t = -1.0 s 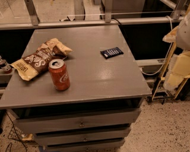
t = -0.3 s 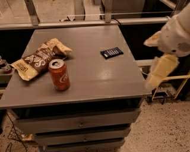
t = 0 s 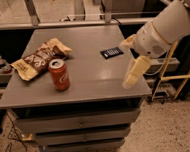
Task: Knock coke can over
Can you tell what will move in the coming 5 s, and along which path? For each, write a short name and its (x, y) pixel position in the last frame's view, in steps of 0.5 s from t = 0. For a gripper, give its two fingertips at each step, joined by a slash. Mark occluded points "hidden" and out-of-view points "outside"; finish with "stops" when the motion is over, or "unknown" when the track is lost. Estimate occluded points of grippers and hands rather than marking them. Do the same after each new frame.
red coke can: (59, 75) (59, 75) (59, 75) (59, 75) (59, 75) (59, 75) (59, 75) (59, 75) (58, 74) (65, 67) (72, 60)
robot gripper: (126, 87)/(120, 45) (108, 86)/(103, 44) (99, 85)/(95, 45) (89, 85)/(86, 48) (82, 86)/(78, 50) (76, 87)/(72, 51) (71, 88)/(65, 53) (62, 82)/(62, 62) (61, 79)/(61, 67) (68, 72)/(67, 60) (75, 65)/(74, 54)

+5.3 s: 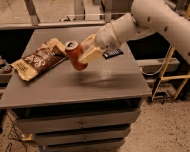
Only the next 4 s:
red coke can: (76, 56) (81, 59) (83, 64) (84, 67) (83, 67) (81, 65) (81, 64) stops
robot gripper: (79, 61)/(78, 49) (84, 63)/(82, 53) (85, 67)/(83, 58) (85, 70)/(83, 61) (84, 70)/(82, 60) (83, 71)/(80, 57) (84, 75)/(79, 51) (97, 67)/(92, 47) (118, 62)/(113, 43)

